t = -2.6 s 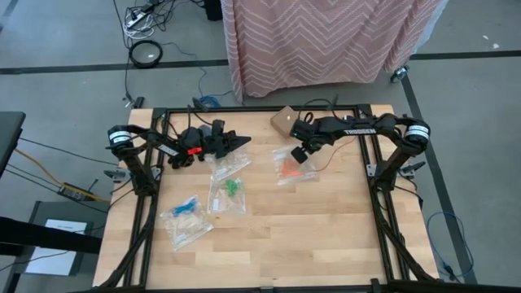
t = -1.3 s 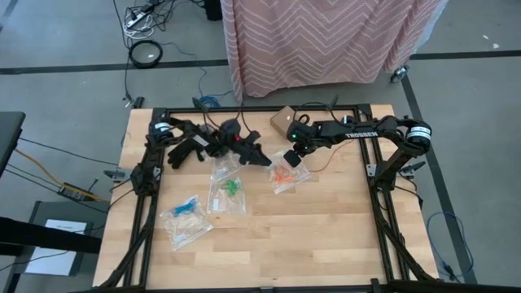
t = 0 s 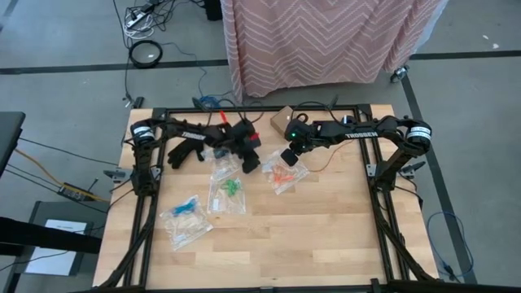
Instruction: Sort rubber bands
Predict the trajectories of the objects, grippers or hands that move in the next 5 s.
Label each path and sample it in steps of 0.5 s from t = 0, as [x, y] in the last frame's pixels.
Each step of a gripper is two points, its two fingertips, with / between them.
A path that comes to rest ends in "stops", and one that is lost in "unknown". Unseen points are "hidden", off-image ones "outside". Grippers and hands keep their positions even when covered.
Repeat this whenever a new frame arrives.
clear zip bag with orange rubber bands: [284, 172] [283, 173] [280, 173] [266, 160] [260, 153] [260, 149] [261, 148] [262, 146] [264, 136] [266, 124] [267, 112]
robot's left gripper: [258, 157]/[260, 163] [265, 167]/[266, 171] [261, 168]/[261, 168] [247, 153]/[247, 154] [245, 145]/[245, 145] [247, 143]/[247, 144] [249, 142]/[249, 143] [249, 142]/[249, 142] [251, 129]/[250, 135] [243, 90]/[243, 97] [226, 95]/[226, 101]
robot's right gripper: [291, 149]/[291, 149] [288, 148]/[288, 148] [290, 144]/[290, 144] [282, 137]/[282, 133] [277, 146]/[277, 138] [271, 144]/[272, 135] [268, 139]/[269, 132] [269, 136]/[269, 135] [269, 124]/[269, 124] [269, 107]/[269, 107] [277, 98]/[277, 98]

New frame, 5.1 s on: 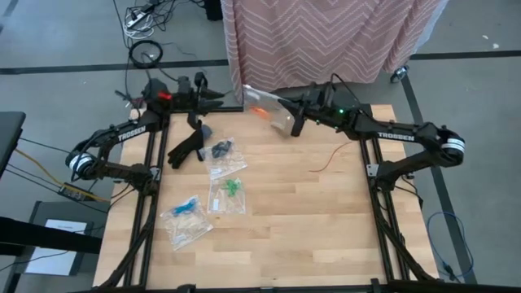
clear zip bag with orange rubber bands: [268, 110] [260, 124] [258, 129] [257, 133] [257, 132] [257, 130] [257, 129] [257, 128] [256, 129] [257, 137] [259, 141]
robot's left gripper: [224, 96]/[223, 102] [230, 107]/[228, 114] [233, 110]/[231, 118] [236, 114]/[233, 121] [235, 117]/[232, 125] [235, 115]/[233, 123] [236, 114]/[234, 120] [236, 115]/[236, 116] [238, 114]/[238, 114] [245, 123]/[245, 123] [248, 126]/[248, 126]
robot's right gripper: [278, 100]/[278, 100] [273, 114]/[273, 114] [271, 121]/[271, 121] [271, 123]/[271, 123] [272, 119]/[272, 119] [272, 119]/[272, 119] [271, 120]/[271, 120] [271, 122]/[271, 122] [272, 124]/[275, 115] [261, 132]/[265, 118] [251, 136]/[254, 123]

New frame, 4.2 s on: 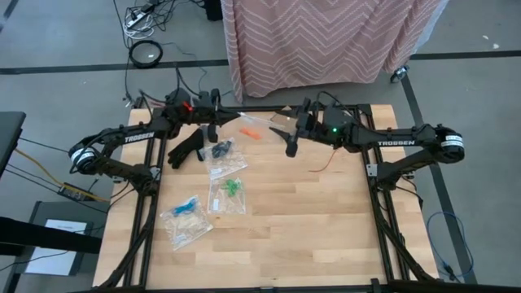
clear zip bag with orange rubber bands: [256, 129] [258, 142] [259, 141] [258, 141] [256, 140] [254, 139] [254, 139] [253, 141] stops
robot's left gripper: [240, 115]/[240, 115] [247, 126]/[247, 126] [248, 127]/[248, 127] [250, 129]/[250, 129] [250, 129]/[250, 129] [249, 127]/[249, 127] [248, 128]/[247, 129] [247, 125]/[247, 134] [250, 126]/[250, 136] [250, 135]/[250, 136] [251, 132]/[251, 132]
robot's right gripper: [270, 127]/[275, 113] [255, 130]/[259, 117] [250, 135]/[253, 123] [251, 131]/[253, 123] [252, 128]/[253, 127] [254, 128]/[254, 128] [256, 130]/[256, 130] [255, 131]/[255, 131] [253, 133]/[253, 133] stops

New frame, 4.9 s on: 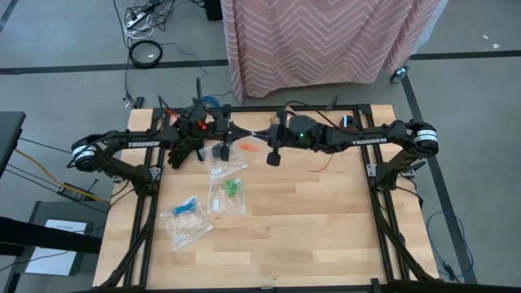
clear zip bag with orange rubber bands: [252, 143] [248, 144] [245, 144] [243, 145] [244, 147] [246, 149] [246, 151] [242, 151] [240, 148] stops

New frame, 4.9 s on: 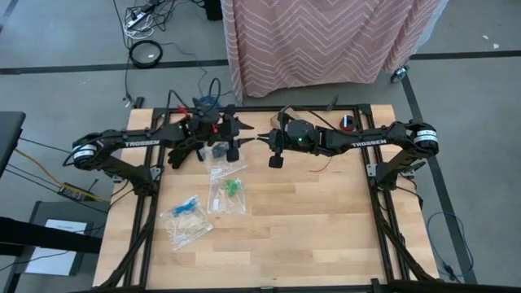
robot's left gripper: [254, 128]/[254, 138] [258, 133]/[258, 139] [258, 136]/[258, 136] [260, 134]/[260, 134] [256, 140]/[256, 140] [256, 140]/[256, 140] [257, 143]/[257, 143] [258, 145]/[258, 145] [256, 146]/[256, 146] [260, 137]/[260, 137] [249, 140]/[249, 140]
robot's right gripper: [258, 137]/[258, 137] [258, 137]/[258, 137] [259, 138]/[259, 138] [264, 141]/[264, 141] [260, 142]/[261, 137] [257, 144]/[258, 136] [258, 141]/[258, 140] [261, 142]/[261, 142] [261, 144]/[262, 140] [263, 147]/[263, 137] [259, 144]/[259, 134]

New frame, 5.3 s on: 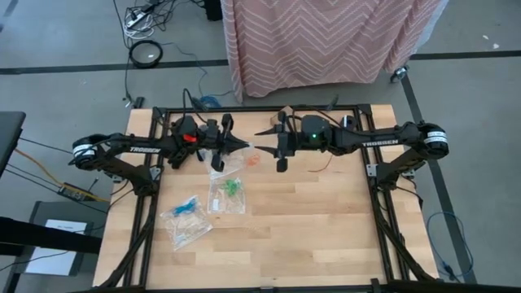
robot's left gripper: [249, 144]/[249, 144] [251, 146]/[251, 146] [251, 147]/[251, 147] [255, 147]/[255, 147] [256, 148]/[256, 148] [255, 155]/[255, 156] [257, 150]/[256, 152] stops
robot's right gripper: [255, 146]/[255, 136] [255, 150]/[254, 140] [255, 148]/[255, 140] [255, 149]/[255, 141] [255, 147]/[255, 145] [256, 149]/[256, 149] [256, 148]/[256, 148] [258, 146]/[258, 146] [262, 146]/[262, 146] [263, 145]/[263, 141] [258, 151]/[258, 142]

